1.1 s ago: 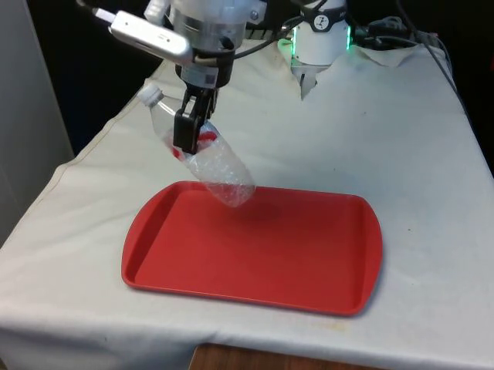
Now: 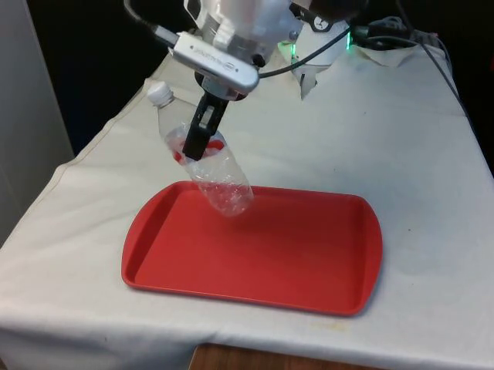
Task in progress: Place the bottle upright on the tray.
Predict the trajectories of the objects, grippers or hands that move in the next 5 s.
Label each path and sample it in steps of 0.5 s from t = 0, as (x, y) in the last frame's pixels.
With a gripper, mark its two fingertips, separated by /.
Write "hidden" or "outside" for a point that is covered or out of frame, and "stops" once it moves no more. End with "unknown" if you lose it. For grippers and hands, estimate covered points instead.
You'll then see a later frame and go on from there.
clear plastic bottle with white cap: (202, 153) (207, 156) (213, 158) (220, 162) (228, 164) (235, 169) (241, 177) (244, 179) stops
black robot gripper: (191, 156)/(197, 135) (198, 159)/(203, 137) (205, 161)/(209, 139) (214, 166)/(216, 143) (220, 167)/(223, 145) (228, 171)/(230, 149) (233, 177)/(235, 155) (237, 181)/(239, 158) (239, 179)/(241, 156) (239, 182)/(242, 156) (238, 189)/(245, 148)

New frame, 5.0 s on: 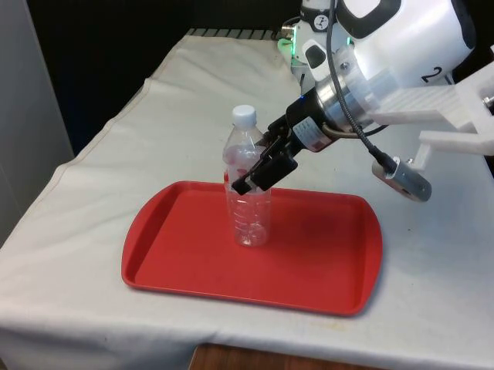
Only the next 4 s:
black robot gripper: (238, 189)/(245, 148) (238, 180)/(249, 143) (237, 174)/(249, 140) (238, 175)/(250, 140) (236, 167)/(249, 134) (236, 160)/(249, 127) (238, 156)/(250, 123) (236, 143)/(249, 113) (235, 136)/(249, 106)

